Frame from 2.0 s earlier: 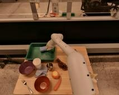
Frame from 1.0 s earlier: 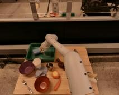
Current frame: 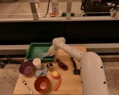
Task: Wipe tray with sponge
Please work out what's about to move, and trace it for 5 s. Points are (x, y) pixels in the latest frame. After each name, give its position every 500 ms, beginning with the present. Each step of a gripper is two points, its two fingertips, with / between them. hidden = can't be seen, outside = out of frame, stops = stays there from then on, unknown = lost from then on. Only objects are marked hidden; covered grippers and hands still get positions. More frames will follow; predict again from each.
blue sponge: (46, 55) (47, 51) (43, 48) (39, 50) (39, 55) (44, 56) (47, 52) (44, 50) (41, 52) (38, 54) (42, 55)
robot's right gripper: (50, 54)/(50, 54) (50, 49)/(50, 49) (45, 48)/(45, 48) (43, 51)/(42, 50) (44, 55)/(44, 54) (48, 55)/(48, 54) (50, 51)/(49, 50) (46, 49)/(46, 49) (41, 50)/(41, 50) (42, 54)/(42, 53) (48, 56)/(47, 55)

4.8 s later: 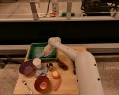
blue sponge: (40, 55) (45, 55) (47, 52) (44, 50) (39, 50) (40, 52) (40, 54) (41, 56) stops
robot's right gripper: (46, 56)/(45, 55) (49, 54)/(48, 54) (50, 51)/(49, 50) (46, 49)/(46, 49) (43, 50)/(42, 50) (43, 53)/(42, 52) (45, 55)/(44, 55) stops

